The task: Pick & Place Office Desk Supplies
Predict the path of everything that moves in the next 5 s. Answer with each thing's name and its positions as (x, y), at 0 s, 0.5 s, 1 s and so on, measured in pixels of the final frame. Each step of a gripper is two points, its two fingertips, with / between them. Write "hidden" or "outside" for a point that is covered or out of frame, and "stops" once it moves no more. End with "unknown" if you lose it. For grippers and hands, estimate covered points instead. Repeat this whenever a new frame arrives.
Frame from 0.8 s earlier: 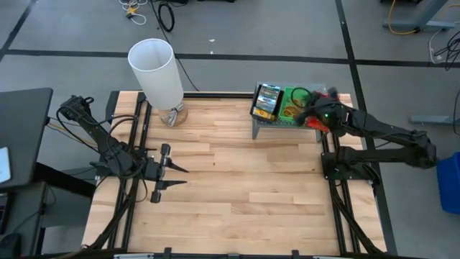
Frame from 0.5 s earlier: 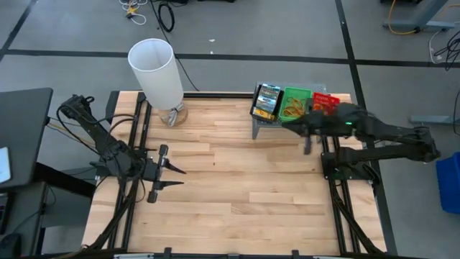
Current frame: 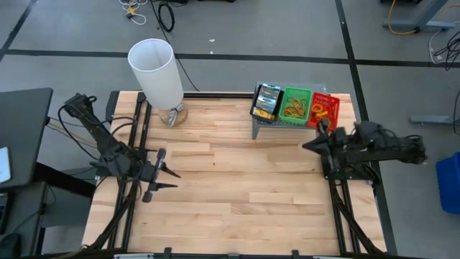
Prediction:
robot's left gripper: (182, 177)/(179, 186) (168, 197)/(163, 204) (177, 187)/(173, 194) (189, 165)/(187, 171) (190, 156)/(188, 163) (189, 156)/(187, 162) (189, 156)/(187, 162) (190, 152)/(189, 158) stops
robot's right gripper: (302, 146)/(302, 146) (293, 159)/(293, 158) (293, 159)/(293, 159) (294, 159)/(294, 158) (293, 156)/(293, 155) (290, 163)/(289, 163) stops

